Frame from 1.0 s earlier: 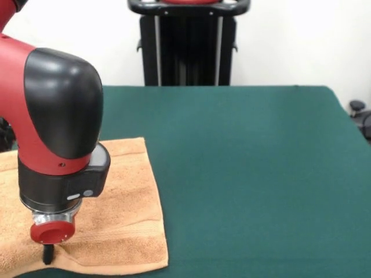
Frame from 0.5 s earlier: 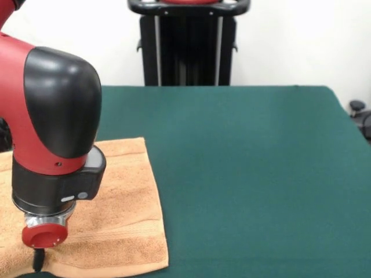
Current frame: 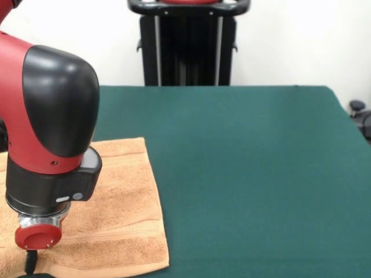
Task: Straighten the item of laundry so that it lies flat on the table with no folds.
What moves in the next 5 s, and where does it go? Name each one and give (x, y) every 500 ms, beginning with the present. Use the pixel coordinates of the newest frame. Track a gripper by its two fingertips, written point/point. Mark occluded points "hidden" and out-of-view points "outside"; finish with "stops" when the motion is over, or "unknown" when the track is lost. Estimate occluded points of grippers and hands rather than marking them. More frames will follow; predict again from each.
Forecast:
gripper: (25, 272)/(26, 248) (22, 273)/(24, 249) (39, 261)/(41, 238) (39, 255)/(41, 232) (39, 254)/(41, 231) (29, 242)/(32, 218) (6, 241)/(12, 216) outside/(5, 214) outside outside outside

